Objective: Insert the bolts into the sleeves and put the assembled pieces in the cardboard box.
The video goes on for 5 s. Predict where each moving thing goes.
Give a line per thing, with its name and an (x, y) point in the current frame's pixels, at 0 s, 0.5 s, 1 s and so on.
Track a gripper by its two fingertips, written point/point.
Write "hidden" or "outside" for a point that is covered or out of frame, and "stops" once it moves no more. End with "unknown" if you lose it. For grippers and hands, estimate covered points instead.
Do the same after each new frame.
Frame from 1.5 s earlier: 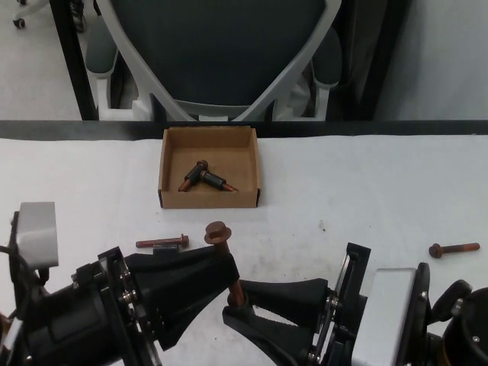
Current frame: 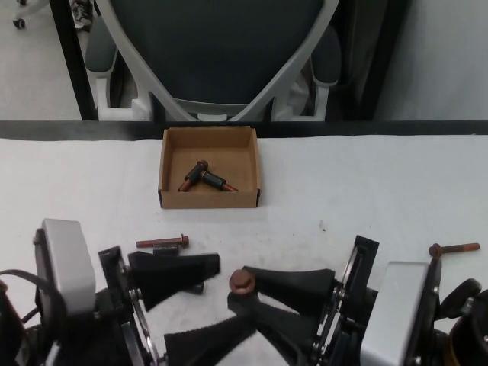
rusty flange bolt: (242, 290) (247, 242) (253, 195) (234, 180) (216, 174) (222, 172) (227, 170) (233, 172) (240, 174) stops
black sleeve: (243, 298) (248, 247) (253, 196) (232, 177) (212, 169) (219, 166) (223, 164) hidden hidden hidden (237, 170)
robot's left gripper: (218, 268)/(250, 326) (183, 267)/(221, 309) (176, 258)/(215, 294) (164, 228)/(199, 269) (152, 253)/(171, 299) (161, 256)/(170, 301) (182, 243)/(193, 283) (172, 255)/(180, 296) (178, 267)/(183, 305) (180, 258)/(187, 295) (179, 262)/(187, 297)
robot's right gripper: (234, 305)/(247, 283) (238, 283)/(252, 268) (251, 205)/(265, 195) (231, 190)/(244, 183) (197, 154)/(210, 149) (213, 147)/(225, 144) (220, 163)/(232, 160) (219, 168)/(243, 161) (228, 184)/(251, 176) (235, 169)/(257, 161) (272, 180)/(296, 169)

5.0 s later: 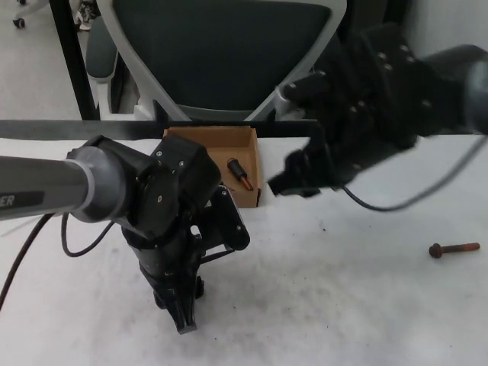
rusty flange bolt: (454, 249) hidden hidden hidden hidden (451, 244) (446, 232) (446, 226) (446, 225) (442, 222) (424, 212)
black sleeve: (190, 285) (202, 297) (214, 308) hidden hidden hidden (280, 364) (286, 364) (285, 358) (275, 342) (266, 333)
robot's left gripper: (179, 262)/(187, 297) (184, 278)/(191, 313) (198, 299)/(202, 315) (239, 305)/(247, 323) (262, 323)/(272, 355) (273, 360)/outside (270, 351)/outside outside (281, 354)/outside (264, 322)/(273, 353) (260, 318)/(269, 349)
robot's right gripper: (272, 180)/(296, 169) (349, 242)/(374, 224) (395, 268)/(416, 245) (467, 285)/(478, 254) (474, 261)/(482, 229) (468, 275)/(472, 250) (439, 257)/(443, 235) (449, 250)/(456, 221) (438, 232)/(449, 205) (434, 239)/(445, 214) (407, 223)/(411, 218)

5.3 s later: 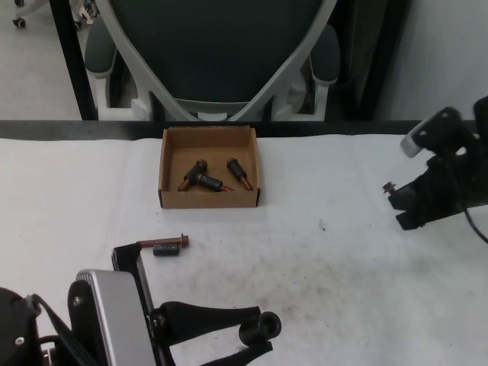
rusty flange bolt: (403, 201) (395, 213) (376, 237) (317, 282) (277, 284) (259, 283) (252, 295) (246, 308) (241, 318) stops
black sleeve: (260, 329) (244, 336) (233, 343) (239, 353) (239, 354) (233, 345) (236, 348) (239, 350) (237, 348) (239, 355) (242, 360)
robot's left gripper: (252, 314)/(262, 344) (242, 314)/(254, 341) (232, 342)/outside (238, 354)/outside (237, 356)/outside (228, 331)/(240, 358) (236, 341)/outside (236, 337)/outside (237, 331)/(249, 359) (236, 342)/outside (242, 355)/outside
robot's right gripper: (391, 214)/(396, 210) (407, 187)/(414, 183) (370, 232)/(378, 225) (318, 280)/(326, 270) (267, 283)/(274, 272) (254, 285)/(260, 272) (248, 291)/(255, 278) (239, 311)/(244, 297) (235, 319)/(240, 305) stops

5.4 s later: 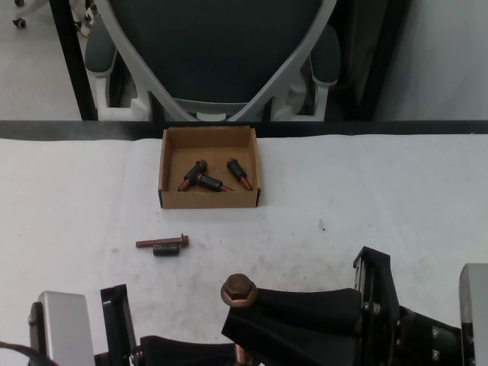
rusty flange bolt: (241, 320) (240, 320) (240, 319) (240, 316) (241, 310) (223, 282) (212, 197) (196, 158) (189, 160) (185, 170) (183, 175)
black sleeve: (246, 364) (246, 364) (244, 362) (242, 355) (240, 338) (223, 286) (212, 197) (197, 155) hidden hidden hidden
robot's left gripper: (241, 355)/outside (240, 355)/outside (237, 350)/outside (239, 348)/outside (237, 323)/(249, 349) (222, 290)/(236, 312) (213, 215)/(232, 228) (183, 168)/(199, 172) (203, 131)/(217, 135) (185, 158)/(198, 161) (182, 170)/(195, 173)
robot's right gripper: (234, 320)/(241, 304) (232, 319)/(239, 304) (232, 320)/(239, 305) (234, 317)/(241, 302) (233, 312)/(240, 298) (255, 355)/(282, 294) outside outside (290, 354)/(291, 354) (269, 339)/(269, 338) (255, 327)/(255, 326)

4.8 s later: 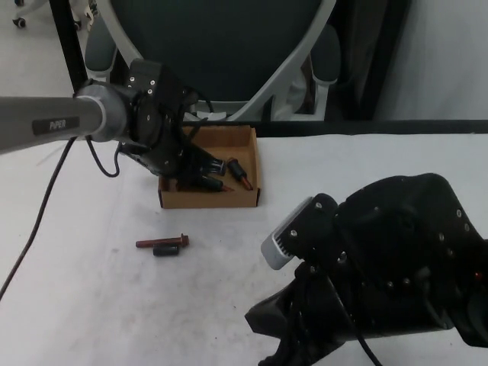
rusty flange bolt: (240, 174) (236, 177) (233, 180) (233, 180) hidden hidden hidden hidden hidden hidden hidden
rusty flange bolt: (163, 242) (163, 242) (165, 242) (179, 242) (207, 242) hidden hidden (207, 246) (206, 258) (196, 288) (178, 307)
black sleeve: (166, 250) (166, 250) (166, 250) (172, 255) (196, 270) (196, 270) (196, 270) (196, 270) (196, 271) (185, 293) (167, 323)
robot's left gripper: (184, 171)/(196, 174) (175, 170)/(202, 176) (180, 132)/(209, 139) (152, 157)/(182, 164) (116, 239)/(150, 257) (118, 262)/(150, 282) (118, 261)/(151, 282) (118, 260)/(151, 281) stops
robot's right gripper: (256, 323)/(256, 322) (224, 332)/(246, 306) (207, 328)/(227, 303) (211, 305)/(229, 279) (216, 287)/(235, 261) (220, 265)/(239, 244) (204, 251)/(229, 241) (184, 220)/(204, 214) (198, 246)/(199, 245) (198, 266)/(198, 266) (187, 306)/(188, 306)

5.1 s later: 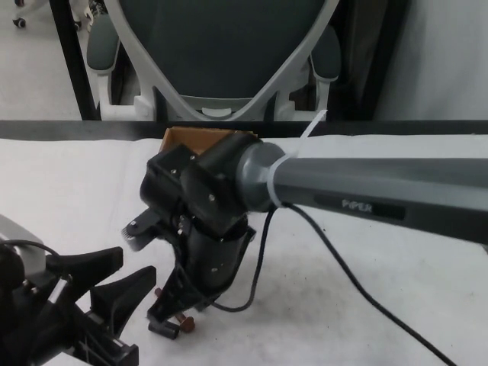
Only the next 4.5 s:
robot's left gripper: (118, 257)/(151, 278) (114, 266)/(147, 287) (114, 269)/(147, 289) (124, 211)/(152, 237) (94, 238)/(110, 270) (137, 288)/(136, 325) (170, 304)/(159, 342) (170, 303)/(160, 340) (169, 299)/(160, 336) (166, 284)/(163, 321)
robot's right gripper: (193, 304)/(193, 304) (233, 274)/(234, 274) (259, 327)/(260, 326) outside outside outside outside outside stops

